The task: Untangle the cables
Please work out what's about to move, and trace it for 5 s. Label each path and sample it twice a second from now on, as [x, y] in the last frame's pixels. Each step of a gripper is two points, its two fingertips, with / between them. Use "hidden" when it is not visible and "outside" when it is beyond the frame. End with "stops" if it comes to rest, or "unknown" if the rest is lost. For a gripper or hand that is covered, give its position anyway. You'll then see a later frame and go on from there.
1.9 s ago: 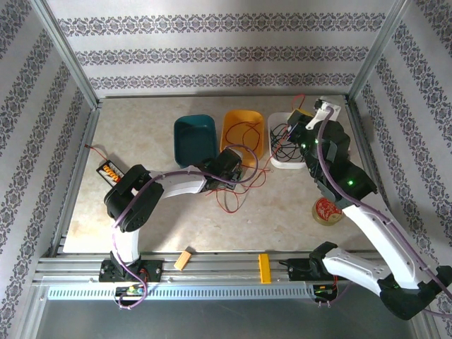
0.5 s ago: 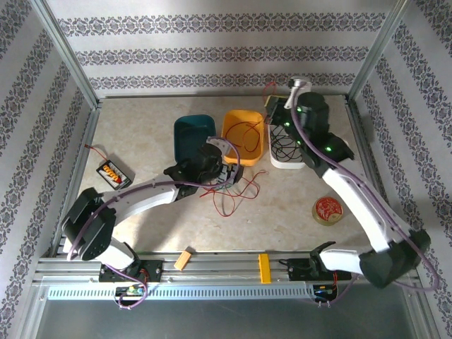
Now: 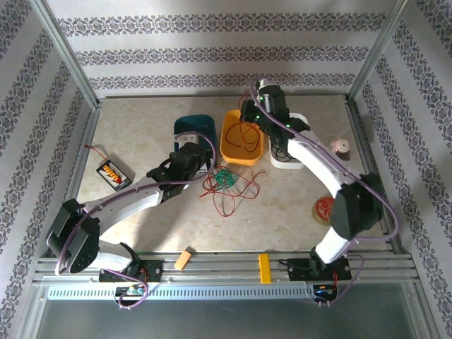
red cable: [247, 124] [245, 138] stops
red cable: [230, 194] [230, 194] [230, 194] [230, 194] [230, 194] [230, 194] [229, 193] [236, 164] [242, 141] [246, 134] [243, 140]
robot's left gripper: [185, 153]/[210, 152] [184, 154]/[209, 153] [182, 154]/[207, 152] [183, 154]/[207, 152] [184, 154]/[208, 153] [188, 159]/[211, 158] [181, 163]/[204, 159] [201, 162]/[222, 161] [203, 163]/[224, 163] [193, 155]/[216, 154] [185, 153]/[208, 151]
robot's right gripper: [245, 105]/[245, 105] [242, 122]/[243, 122] [244, 129]/[247, 131] [238, 137]/[247, 139] [244, 118]/[256, 121] [227, 177]/[237, 174] [228, 197]/[230, 196] [238, 158]/[238, 158] [270, 106]/[271, 106] [255, 100]/[255, 100] [245, 123]/[245, 123]

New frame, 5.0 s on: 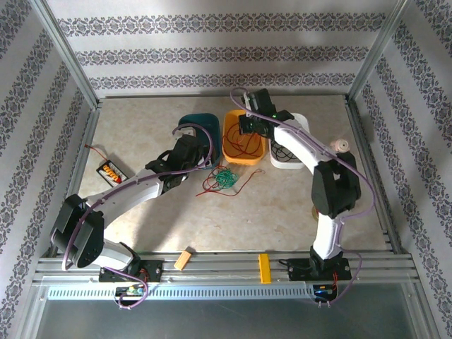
red cable: [229, 186] [229, 186] [229, 186] [229, 186] [228, 186] [228, 186] [224, 183] [228, 154] [240, 119] [249, 120] [247, 124]
robot's left gripper: [185, 153]/[208, 151] [185, 153]/[208, 151] [181, 157]/[204, 153] [163, 170]/[185, 161] [160, 169]/[182, 159] [161, 169]/[183, 159] [165, 166]/[187, 157] [190, 169]/[211, 166] [190, 167]/[212, 165] [182, 163]/[205, 160] [182, 163]/[205, 160]
robot's right gripper: [245, 123]/[245, 123] [239, 138]/[246, 138] [242, 134]/[254, 133] [208, 197]/[218, 189] [205, 195]/[214, 186] [206, 200]/[214, 191] [210, 192]/[211, 192] [229, 127]/[229, 127] [261, 100]/[261, 100] [258, 106]/[258, 106] [254, 108]/[254, 108]

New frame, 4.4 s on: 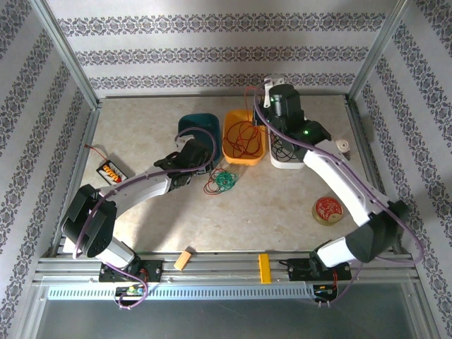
red cable: [249, 119] [248, 123] [246, 126] [244, 131] [242, 138] stops
red cable: [215, 182] [215, 182] [215, 182] [215, 182] [215, 182] [215, 182] [215, 182] [215, 182] [215, 183] [213, 184] [217, 153]
robot's left gripper: [183, 163]/[206, 160] [182, 163]/[205, 160] [182, 163]/[205, 160] [181, 165]/[204, 161] [181, 165]/[204, 162] [180, 165]/[204, 162] [180, 165]/[203, 162] [191, 173]/[211, 174] [202, 184]/[209, 184] [202, 176]/[202, 176] [177, 133]/[177, 133]
robot's right gripper: [260, 102]/[260, 102] [255, 110]/[255, 110] [249, 93]/[249, 93] [251, 116]/[251, 116] [252, 137]/[252, 137] [246, 138]/[246, 138] [248, 126]/[259, 126] [237, 155]/[248, 154] [224, 175]/[234, 174] [227, 179]/[234, 179] [236, 181]/[244, 181]

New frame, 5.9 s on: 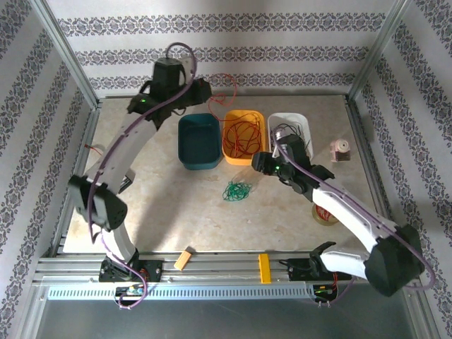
red cable: [224, 97] [231, 111] [238, 124] [244, 137] [241, 135] stops
green cable: [238, 191] [238, 191] [238, 191] [238, 191] [238, 191] [238, 191] [239, 192] [243, 193] [248, 189] [268, 186] [300, 170]
green cable: [237, 191] [237, 191] [237, 191] [237, 191] [237, 191] [237, 191] [238, 193] [242, 195] [245, 191] [249, 191] [232, 191]
green cable bundle: [236, 191] [236, 191] [236, 191] [236, 191] [236, 191] [236, 191] [237, 194] [241, 195] [244, 190] [247, 190] [231, 191]
robot's left gripper: [209, 89]/[209, 89] [233, 115]/[233, 115] [237, 128]/[237, 128] [230, 128]/[242, 129] [234, 103]/[258, 103] [220, 146]/[239, 150] [217, 174]/[233, 177] [227, 181]/[241, 187] [235, 187]/[237, 188] [243, 186]/[243, 186] [221, 187]/[221, 187]
robot's right gripper: [254, 159]/[264, 161] [267, 157]/[278, 159] [267, 158]/[278, 161] [267, 158]/[278, 161] [256, 171]/[267, 172] [241, 189]/[249, 189] [243, 190]/[244, 190] [251, 184]/[251, 184] [255, 184]/[255, 184] [302, 178]/[302, 179] [343, 171]/[343, 171]

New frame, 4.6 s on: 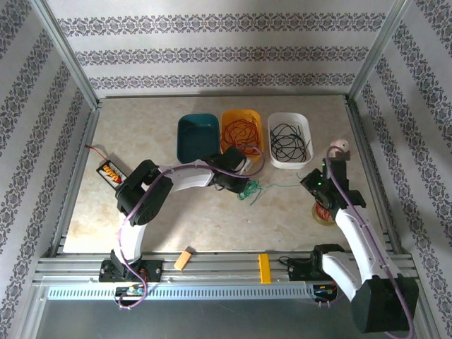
green cable: [273, 186] [307, 166] [268, 135] [212, 130] [199, 139] stops
green cable: [250, 191] [228, 191] [226, 199] stops
green cable bundle: [248, 191] [227, 191] [224, 199] [224, 201] stops
robot's left gripper: [240, 187]/[241, 187] [219, 188]/[220, 188] [214, 196]/[221, 198] [182, 154]/[205, 153] [136, 164]/[159, 151] [138, 166]/[161, 153] [142, 165]/[165, 154] [153, 163]/[176, 155] [200, 183]/[217, 189] [211, 193]/[222, 199] [216, 198]/[217, 199]
robot's right gripper: [309, 180]/[309, 180] [342, 164]/[343, 164] [297, 123]/[297, 123] [231, 105]/[231, 105] [210, 120]/[210, 120] [200, 143]/[201, 143] [201, 149]/[207, 145] [196, 130]/[209, 123] [226, 170]/[236, 165] [236, 191]/[243, 189] [232, 194]/[239, 193]

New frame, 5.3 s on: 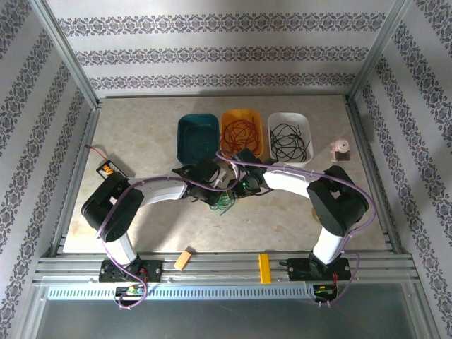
green cable: [224, 202] [229, 199] [265, 184] [285, 174] [239, 146] [203, 134] [199, 139] stops
green cable bundle: [222, 202] [223, 200] [217, 197] [214, 196] [213, 197] [213, 196] [213, 196] [212, 198] [211, 200] [209, 195] [208, 190]
robot's left gripper: [217, 197]/[217, 197] [217, 196]/[218, 196] [219, 188]/[219, 188] [203, 193]/[203, 193] [194, 183]/[213, 189] [138, 170]/[161, 158] [155, 169]/[178, 164] [196, 187]/[207, 189] [200, 193]/[207, 194] [200, 188]/[200, 189] [199, 187]/[199, 187]
robot's right gripper: [231, 195]/[238, 193] [238, 192]/[238, 192] [277, 180]/[277, 180] [307, 181]/[307, 181] [263, 147]/[263, 147] [223, 126]/[223, 126] [214, 132]/[223, 132] [218, 185]/[226, 184] [215, 203]/[222, 201] [230, 188]/[230, 188] [255, 181]/[262, 181]

